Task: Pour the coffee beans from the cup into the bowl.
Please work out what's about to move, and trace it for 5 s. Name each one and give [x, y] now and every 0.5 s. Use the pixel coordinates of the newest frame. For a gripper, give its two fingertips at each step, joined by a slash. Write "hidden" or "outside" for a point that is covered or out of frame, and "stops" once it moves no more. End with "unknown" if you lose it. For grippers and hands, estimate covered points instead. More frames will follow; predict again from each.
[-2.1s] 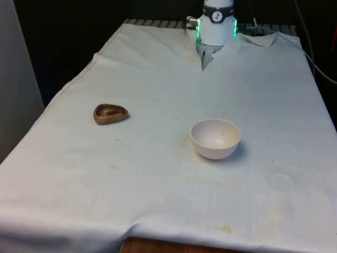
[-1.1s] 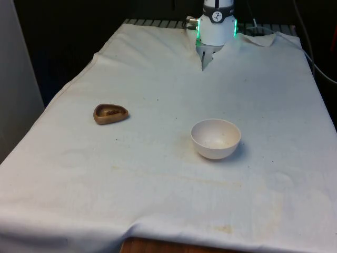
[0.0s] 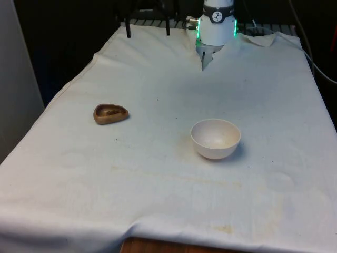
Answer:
brown wooden cup: [111, 114] [111, 114] [111, 114] [111, 114] [111, 114] [111, 114] [111, 114] [111, 114] [111, 114] [111, 114] [102, 114]
coffee beans: [112, 112] [112, 112] [112, 112] [112, 112] [112, 112] [112, 112] [112, 112] [112, 112] [112, 112] [112, 112] [103, 112]
black robot gripper: [129, 37]/[168, 35] [112, 51]/[149, 49] [93, 65]/[130, 63] [77, 78]/[113, 76] [71, 89]/[106, 86] [65, 100]/[100, 96] [68, 108]/[101, 104] [69, 114]/[101, 109] [68, 116]/[100, 111] [68, 116]/[98, 110] [80, 118]/[91, 115]

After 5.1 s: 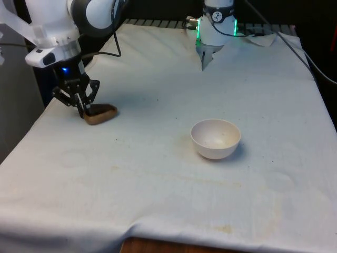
brown wooden cup: [100, 114] [100, 114] [103, 113] [108, 110] [113, 106] [114, 102] [113, 95] [112, 90] [110, 85] [114, 83] [120, 85]
coffee beans: [102, 112] [102, 112] [105, 110] [109, 108] [114, 104] [116, 100] [114, 93] [113, 89] [112, 84] [115, 82] [122, 85]
black robot gripper: [83, 118]/[89, 115] [83, 118]/[89, 115] [85, 116]/[92, 114] [89, 113]/[96, 111] [94, 110]/[101, 107] [94, 105]/[102, 103] [92, 98]/[100, 95] [91, 92]/[99, 90] [88, 86]/[97, 85] [92, 83]/[101, 82] [99, 86]/[107, 85]

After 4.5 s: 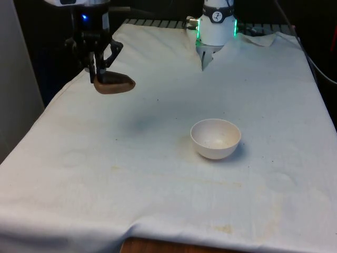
brown wooden cup: [114, 83] [120, 85] [126, 87] [134, 90] [142, 92] [150, 94] [157, 94] [165, 95] [171, 95] [179, 98] [186, 99]
coffee beans: [115, 82] [122, 85] [127, 87] [135, 90] [143, 93] [152, 95] [160, 95] [166, 96] [172, 96] [181, 99] [186, 100]
black robot gripper: [92, 83]/[101, 82] [99, 86]/[107, 85] [104, 87]/[112, 87] [112, 89]/[120, 89] [120, 90]/[128, 91] [128, 91]/[136, 92] [136, 90]/[145, 91] [143, 89]/[152, 91] [150, 88]/[158, 90] [159, 89]/[168, 90] [166, 88]/[176, 90]

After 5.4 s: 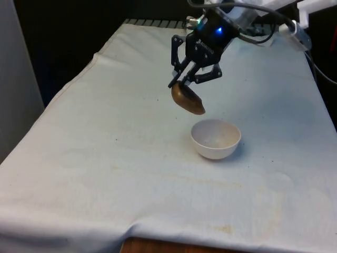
brown wooden cup: [187, 98] [189, 97] [195, 94] [203, 90] [212, 85] [209, 82] [209, 78] [212, 73] [217, 69] [223, 64] [228, 60]
coffee beans: hidden hidden hidden hidden [225, 120] [217, 136] [212, 145] [213, 144] [217, 143] [213, 144] [213, 144]
black robot gripper: [169, 87]/[178, 89] [172, 84]/[180, 86] [179, 79]/[186, 82] [189, 71]/[196, 76] [197, 65]/[204, 70] [196, 61]/[204, 67] [197, 56]/[205, 62] [202, 49]/[210, 55] [208, 44]/[216, 51] [215, 39]/[222, 46] [222, 34]/[229, 42]

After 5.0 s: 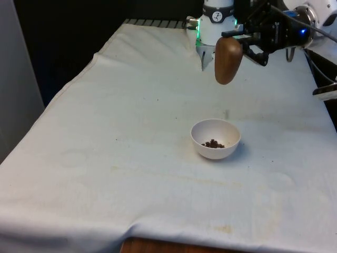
brown wooden cup: [228, 60] [221, 64] [210, 67] [198, 69] [186, 71] [175, 72] [166, 75] [164, 79] [161, 86] [155, 92] [150, 99]
black robot gripper: [222, 34]/[229, 42] [213, 39]/[221, 46] [202, 42]/[210, 49] [190, 44]/[197, 51] [178, 47]/[185, 53] [166, 49]/[174, 55] [157, 52]/[164, 58] [154, 58]/[161, 63] [150, 66]/[157, 71] [143, 74]/[151, 78] [136, 82]/[144, 85]

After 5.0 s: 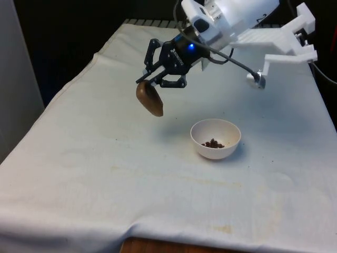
brown wooden cup: [150, 99] [143, 102] [137, 104] [131, 106] [128, 107] [130, 110] [133, 112] [135, 113] [137, 114] [139, 115] [141, 115]
black robot gripper: [136, 82]/[144, 85] [129, 87]/[138, 90] [122, 90]/[131, 93] [116, 93]/[125, 96] [113, 95]/[121, 99] [114, 99]/[122, 102] [116, 103]/[124, 106] [118, 105]/[125, 108] [120, 108]/[127, 111] [122, 109]/[129, 112] [124, 110]/[131, 113]

